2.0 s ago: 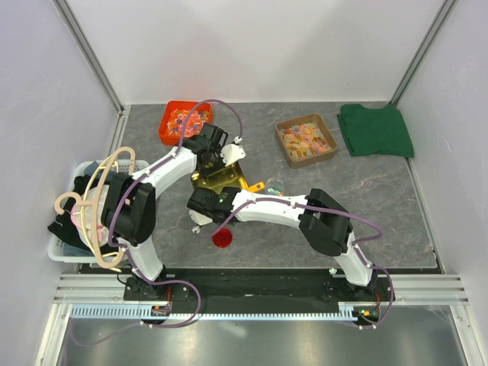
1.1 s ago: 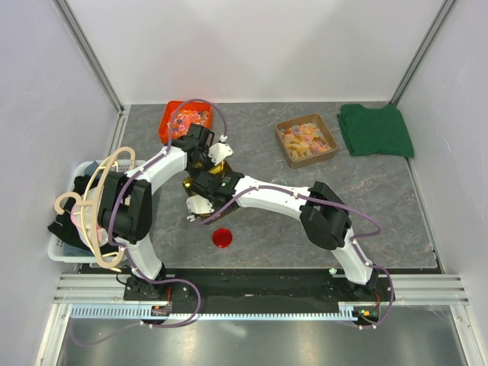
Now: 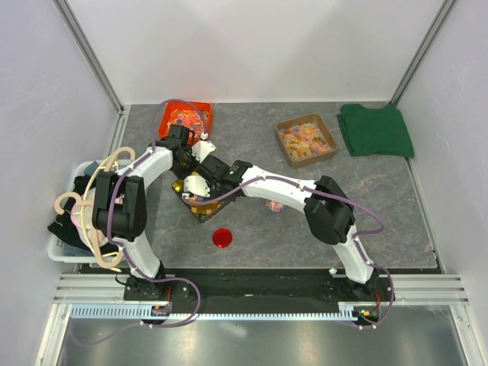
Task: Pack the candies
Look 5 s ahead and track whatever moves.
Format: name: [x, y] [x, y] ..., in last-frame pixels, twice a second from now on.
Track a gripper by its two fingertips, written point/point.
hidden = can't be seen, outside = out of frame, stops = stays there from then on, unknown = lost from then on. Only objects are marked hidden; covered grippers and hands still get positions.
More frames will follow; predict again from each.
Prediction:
gold square tin: [204, 193] [204, 192] [208, 191] [215, 191] [218, 191] stops
yellow plastic scoop: [214, 195] [213, 186] [232, 168] hidden hidden hidden [324, 181] [323, 175] [321, 170] [295, 157] [265, 147]
robot's left gripper: [188, 178]/[188, 178] [186, 177]/[186, 177] [191, 179]/[191, 179] [201, 180]/[201, 180] stops
robot's right gripper: [228, 196]/[228, 190] [224, 185]/[224, 178] [253, 173]/[254, 167] [309, 175]/[311, 168] [326, 182]/[327, 176] [326, 183]/[326, 176] [325, 180]/[324, 173] [324, 178]/[322, 171] [323, 175]/[321, 169] [302, 153]/[300, 147] [271, 152]/[271, 146]

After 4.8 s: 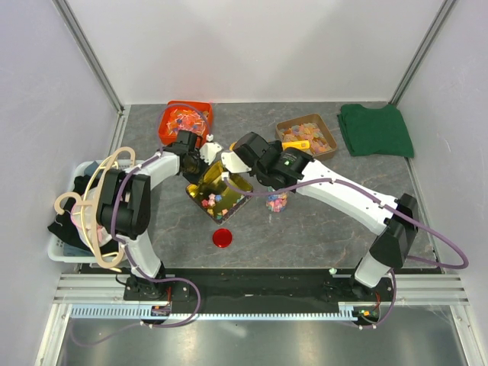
yellow plastic scoop: [268, 147] [259, 146] [257, 148] [247, 157] [246, 160] [246, 162] [246, 162] [246, 166] [247, 170] [245, 168] [244, 162]
robot's left gripper: [203, 182]/[203, 182] [196, 171]/[206, 178] [202, 142]/[210, 150] [212, 148]/[217, 155] [217, 157]/[224, 162] [218, 158]/[224, 163] [222, 164]/[226, 168] [224, 165]/[224, 165] [224, 167]/[224, 167] [223, 163]/[223, 163] [222, 158]/[222, 158]
robot's right gripper: [276, 149]/[275, 142] [271, 152]/[271, 146] [269, 156]/[270, 150] [253, 166]/[255, 160] [248, 169]/[250, 162] [248, 169]/[249, 163] [247, 170]/[248, 164] [254, 174]/[255, 168] [255, 174]/[257, 162] [255, 170]/[258, 158] [256, 180]/[258, 167]

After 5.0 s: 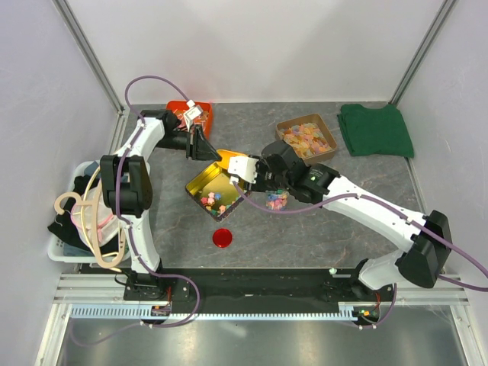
gold square tin: [218, 190] [218, 190] [218, 190] [218, 190] [218, 190] [218, 190] [218, 189] [221, 182] [223, 186] stops
yellow plastic scoop: [244, 162] [244, 161] [243, 160] [242, 158] [251, 156] [251, 160] [255, 177] [254, 181] [250, 175] [250, 183] [252, 187]
robot's left gripper: [222, 158]/[222, 158] [222, 158]/[222, 158] [220, 158]/[220, 158] [220, 154]/[219, 158] [198, 160]/[205, 163] [195, 176]/[206, 183] [202, 180]/[202, 181] [205, 165]/[205, 165] [209, 169]/[209, 169] [211, 160]/[211, 160] [213, 162]/[213, 162]
robot's right gripper: [256, 180]/[258, 167] [251, 173]/[254, 160] [250, 169]/[251, 162] [250, 167]/[252, 160] [262, 164]/[263, 158] [263, 162]/[263, 154] [259, 181]/[257, 174] [260, 183]/[257, 177] [258, 175]/[254, 170] [260, 184]/[256, 179] [259, 190]/[255, 185]

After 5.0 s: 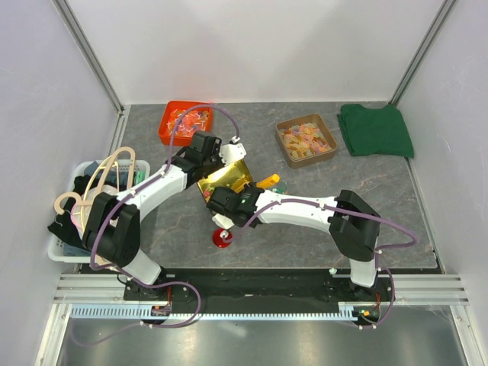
gold square tin: [226, 184] [226, 186] [224, 192] [223, 198] [222, 201] [222, 203] [222, 204] [222, 203] [222, 202] stops
yellow plastic scoop: [252, 188] [248, 190] [244, 196] hidden hidden hidden [230, 213] [230, 213] hidden hidden hidden
robot's left gripper: [213, 162]/[213, 162] [213, 165]/[213, 165] [210, 172]/[210, 172] [208, 178]/[208, 178] [206, 181]/[206, 181] [207, 185]/[207, 185] [208, 186]/[208, 186] [208, 184]/[208, 184] [210, 184]/[210, 184] [211, 184]/[211, 184] [214, 182]/[214, 182]
robot's right gripper: [259, 190]/[255, 185] [252, 193]/[248, 189] [247, 203]/[243, 198] [245, 211]/[242, 206] [245, 214]/[242, 209] [244, 219]/[242, 214] [244, 220]/[242, 214] [245, 216]/[244, 210] [246, 214]/[245, 208] stops

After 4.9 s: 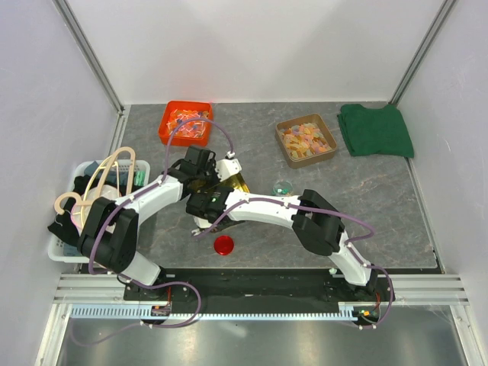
gold square tin: [225, 199] [227, 199] [228, 203] [229, 208] [231, 212] [231, 213] [230, 211] [230, 211] [230, 208] [229, 205] [226, 202]
yellow plastic scoop: hidden hidden hidden hidden [240, 220] [240, 220] [244, 213] [244, 212] [245, 213] [245, 210] [243, 207]
robot's left gripper: [214, 182]/[214, 182] [216, 181]/[216, 181] [218, 184]/[218, 184] [220, 190]/[220, 190] [221, 196]/[221, 196] [222, 197]/[222, 197] [221, 184]/[224, 194] [221, 182]/[224, 193] [219, 183]/[221, 189] [220, 185]/[220, 186] [213, 185]/[214, 186]
robot's right gripper: [248, 211]/[246, 205] [249, 211]/[248, 205] [246, 207]/[245, 201] [246, 208]/[244, 203] [245, 214]/[244, 208] [244, 213]/[243, 207] [252, 200]/[251, 194] [253, 199]/[253, 193] [255, 202]/[254, 196] [260, 202]/[259, 196] [255, 198]/[254, 193]

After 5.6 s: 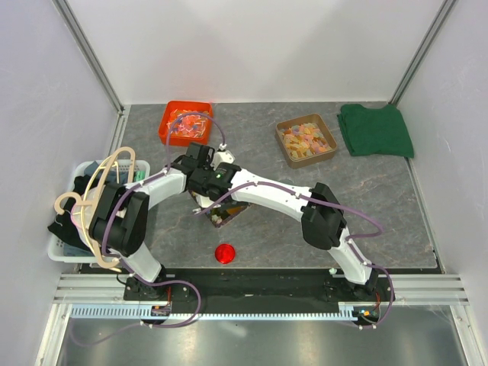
gold square tin: [219, 197] [214, 190] [217, 188] [222, 188] [227, 191] [231, 185] [233, 184] [232, 186] [229, 188] [226, 191] [225, 192]
yellow plastic scoop: [238, 204] hidden [241, 191] [239, 192] [249, 180] [259, 179] [260, 179] [249, 189] hidden hidden hidden
robot's left gripper: [206, 179]/[207, 180] [199, 173]/[200, 173] [198, 171]/[198, 171] [206, 173]/[206, 173] [213, 174]/[213, 174] [215, 166]/[215, 166] [216, 167]/[216, 167] [215, 168]/[215, 168] [210, 172]/[210, 172] stops
robot's right gripper: [251, 198]/[250, 192] [245, 198]/[245, 192] [244, 196]/[243, 191] [237, 196]/[235, 190] [249, 185]/[247, 180] [263, 183]/[260, 178] [266, 177]/[262, 174] [254, 190]/[249, 187] [246, 201]/[243, 197] stops

